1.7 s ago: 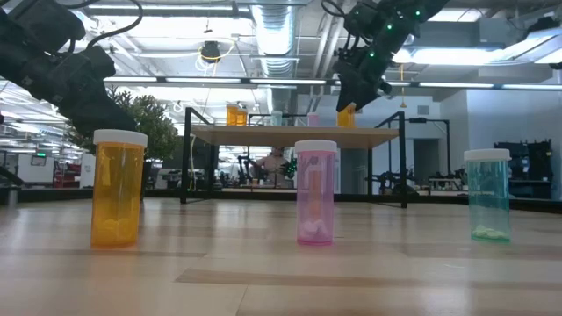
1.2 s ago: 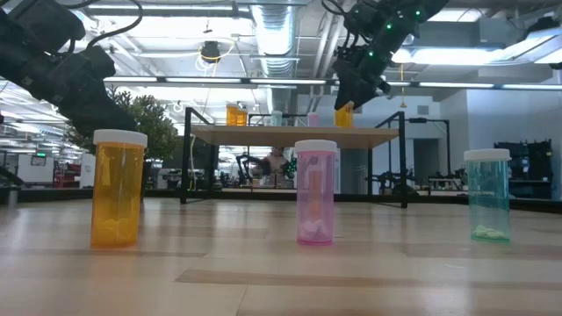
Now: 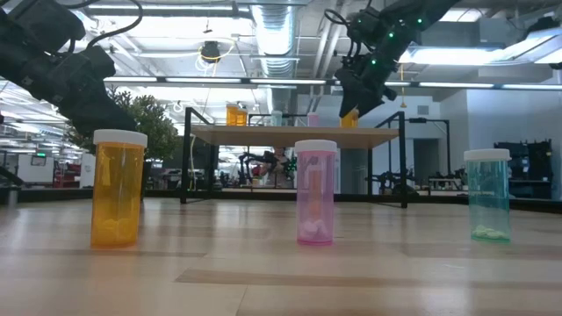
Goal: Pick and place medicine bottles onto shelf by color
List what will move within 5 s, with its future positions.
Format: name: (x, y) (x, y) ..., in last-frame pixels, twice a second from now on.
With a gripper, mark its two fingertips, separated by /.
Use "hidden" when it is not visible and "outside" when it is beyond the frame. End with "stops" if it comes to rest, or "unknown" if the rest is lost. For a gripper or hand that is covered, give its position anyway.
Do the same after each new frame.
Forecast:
robot's left gripper: (134, 132)/(133, 126) (134, 132)/(133, 126) (134, 132)/(133, 126) (134, 132)/(133, 126) (134, 132)/(133, 126) (134, 132)/(133, 126) (137, 128)/(140, 125) (140, 120)/(147, 109) outside outside (258, 50)/(254, 34)
robot's right gripper: (340, 116)/(353, 119) (337, 108)/(354, 112) (344, 72)/(360, 81) (361, 65)/(367, 89) (352, 71)/(354, 96) (334, 26)/(335, 57) (319, 13)/(323, 45) (319, 23)/(323, 52) (325, 13)/(327, 41) outside/(361, 17) outside

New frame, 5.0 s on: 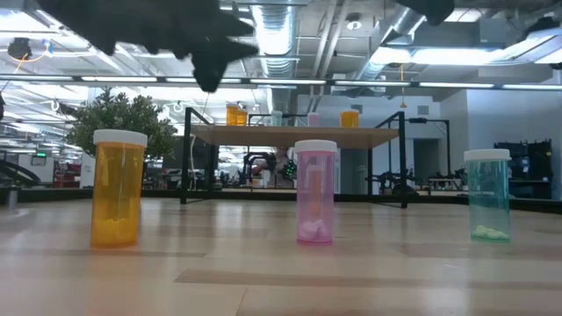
slim orange pill bottle: (314, 190) (314, 190) (314, 190) (314, 190) (314, 190) (314, 190) (314, 190) (314, 190) (315, 185) (305, 104) (251, 66)
robot's left gripper: (258, 50)/(254, 34) (304, 49)/(302, 34) (300, 69)/(304, 58) (298, 76)/(302, 65) (307, 133)/(318, 118) (308, 159)/(321, 149) (310, 184)/(325, 178) (311, 181)/(322, 178) (320, 175)/(326, 172) (303, 97)/(308, 91) (249, 57)/(255, 54)
robot's right gripper: outside outside/(395, 15) (428, 2)/(415, 36) stops

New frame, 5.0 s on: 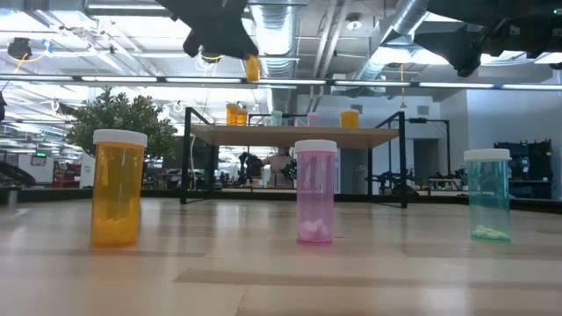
slim orange pill bottle: (251, 66) (270, 92) (271, 111) (268, 117) stops
robot's left gripper: (249, 57)/(255, 54) (273, 75)/(280, 73) (269, 102)/(276, 101) (266, 111)/(273, 110) (268, 111)/(275, 109) (265, 112)/(276, 110) (260, 88)/(272, 85) (253, 20)/(258, 10) (183, 49)/(173, 30) (26, 54)/outside outside

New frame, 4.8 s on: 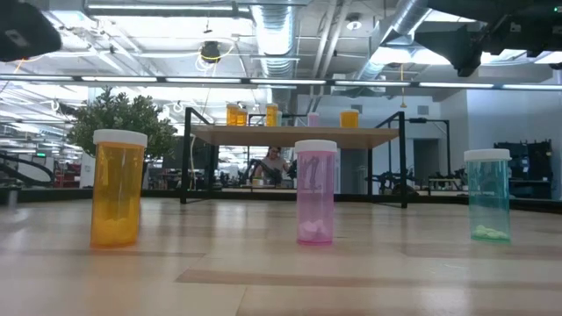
pink pill bottle: hidden hidden hidden hidden hidden hidden (139, 49) (190, 67) (228, 83) (226, 89) (225, 96)
robot's left gripper: outside outside outside outside outside outside (81, 55)/(62, 42) (212, 43)/(214, 39) (236, 86)/(238, 84) (231, 83)/(233, 81) (228, 91)/(229, 89)
robot's right gripper: (428, 1)/(415, 37) (428, 0)/(415, 36) outside/(415, 34) outside/(415, 34) outside/(415, 34) outside/(415, 34) outside/(415, 34) outside/(416, 31) outside/(415, 31) outside/(415, 33) outside/(416, 32)

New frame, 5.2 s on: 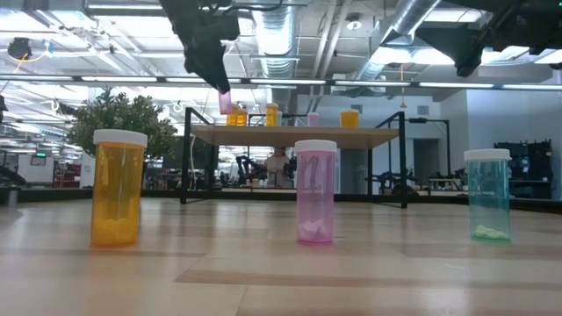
pink pill bottle: (224, 98) (228, 108) stops
tall orange pill bottle: (118, 189) (118, 189) (118, 189) (118, 189) (118, 189) (118, 189) (128, 189) (134, 189) (134, 189) (195, 156) (231, 112)
robot's left gripper: (223, 93)/(226, 91) (226, 105)/(229, 103) (226, 105)/(229, 103) (223, 93)/(226, 90) (203, 54)/(205, 47) (182, 56)/(173, 40) (145, 141)/(106, 124) (154, 197)/(93, 186) (154, 226)/(110, 225) (204, 189)/(198, 185) (263, 98)/(265, 94)

